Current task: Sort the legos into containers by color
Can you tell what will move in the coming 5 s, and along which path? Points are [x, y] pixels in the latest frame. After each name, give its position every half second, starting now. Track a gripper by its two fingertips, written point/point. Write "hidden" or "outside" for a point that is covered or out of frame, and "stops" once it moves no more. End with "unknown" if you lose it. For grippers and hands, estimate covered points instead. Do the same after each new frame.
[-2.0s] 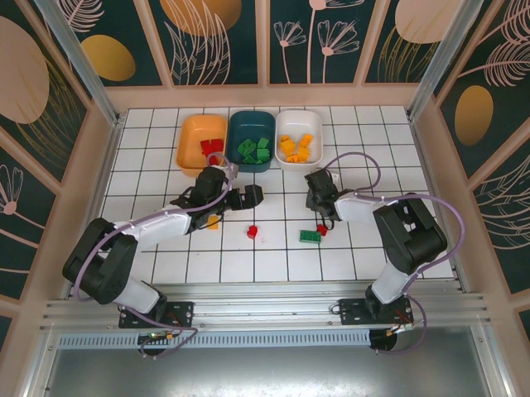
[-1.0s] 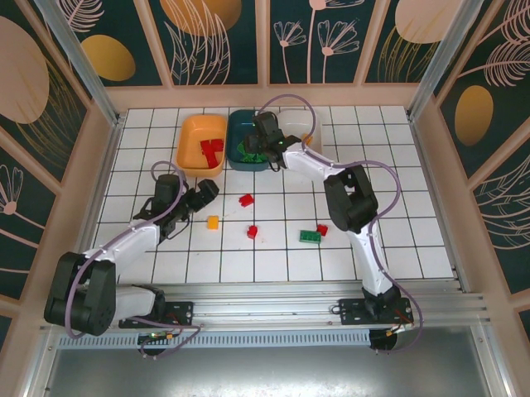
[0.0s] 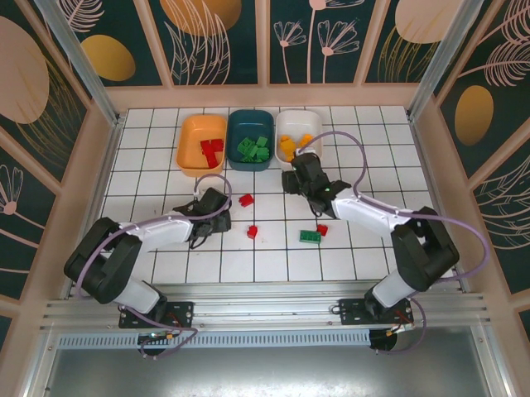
long green lego brick: [310, 237] [310, 237] [310, 237] [310, 237] [310, 237] [310, 237] hidden hidden [284, 234] hidden [244, 146]
robot's left gripper: [205, 222]/[223, 220] [211, 216]/[219, 215] [260, 151]/[267, 151] [300, 146]/[307, 146] [299, 150]/[310, 150] [264, 145]/[290, 146] [227, 187]/[253, 185] [223, 182]/[249, 179] [217, 182]/[243, 178] [186, 202]/[210, 189] [203, 214]/[226, 206]
robot's right gripper: [289, 176]/[306, 174] [306, 177]/[324, 177] [336, 183]/[352, 189] [334, 181]/[349, 187] [335, 180]/[349, 187] [308, 208]/[332, 215] [301, 235]/[328, 243] [300, 238]/[325, 242] [286, 230]/[304, 231] [261, 165]/[279, 165] [246, 144]/[265, 141]

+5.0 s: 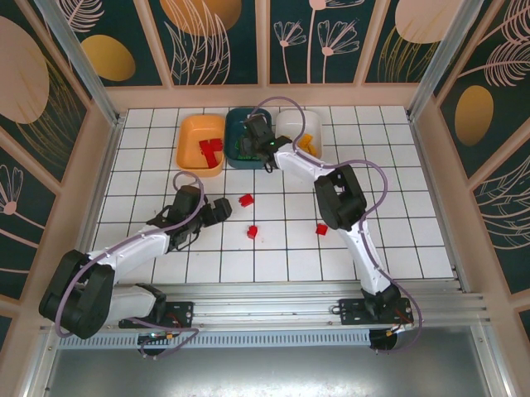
long green lego brick: [244, 146] [251, 146] stops
red lego brick: [252, 232] hidden hidden hidden hidden [201, 157] stops
robot's left gripper: [202, 214]/[226, 206] [225, 211]/[249, 210] [242, 229]/[258, 234] [250, 220]/[256, 222] [192, 154]/[198, 152] [189, 155]/[199, 150] [207, 145]/[228, 140] [231, 184]/[252, 187] [238, 192]/[257, 196] [244, 200]/[262, 204] [244, 204]/[259, 206]
robot's right gripper: [246, 144]/[265, 141] [257, 148]/[279, 144] [310, 159]/[332, 162] [320, 175]/[339, 178] [318, 177]/[335, 181] stops

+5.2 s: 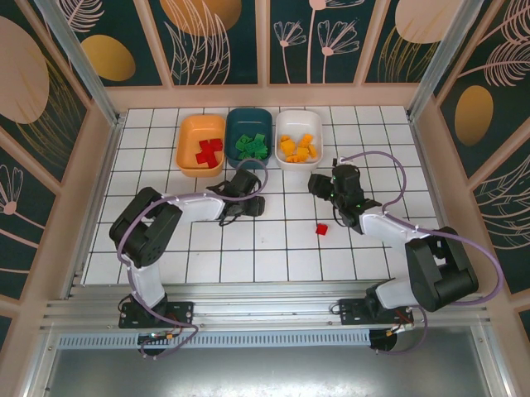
robot's left gripper: [245, 203]/[259, 205] [247, 201]/[255, 203] [245, 177]/[253, 178] [188, 148]/[195, 145] [192, 152]/[206, 146] [193, 165]/[213, 153] [194, 186]/[212, 174] [192, 184]/[210, 172] [176, 201]/[194, 185] [171, 212]/[188, 196] [172, 215]/[190, 198]
robot's right gripper: [315, 178]/[332, 182] [315, 178]/[332, 182] [315, 178]/[332, 182] [310, 180]/[328, 183] [302, 186]/[321, 188] [305, 207]/[330, 210] [310, 223]/[328, 227] [315, 222]/[324, 224] [248, 177]/[257, 176] [208, 151]/[215, 149] [203, 140]/[217, 136]

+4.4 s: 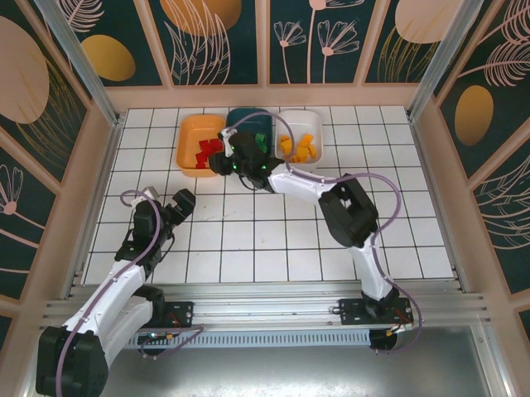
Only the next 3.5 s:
robot's left gripper: [170, 211]/[188, 194] [172, 216]/[190, 199] [164, 188]/[184, 172] [140, 168]/[163, 154] [139, 191]/[169, 184] [137, 182]/[167, 175] stops
robot's right gripper: [212, 159]/[219, 157] [204, 141]/[216, 138] [216, 150]/[234, 144] [252, 153]/[280, 139] [329, 165]/[357, 163] [348, 185]/[376, 184] [356, 177]/[384, 179] [356, 177]/[383, 179]

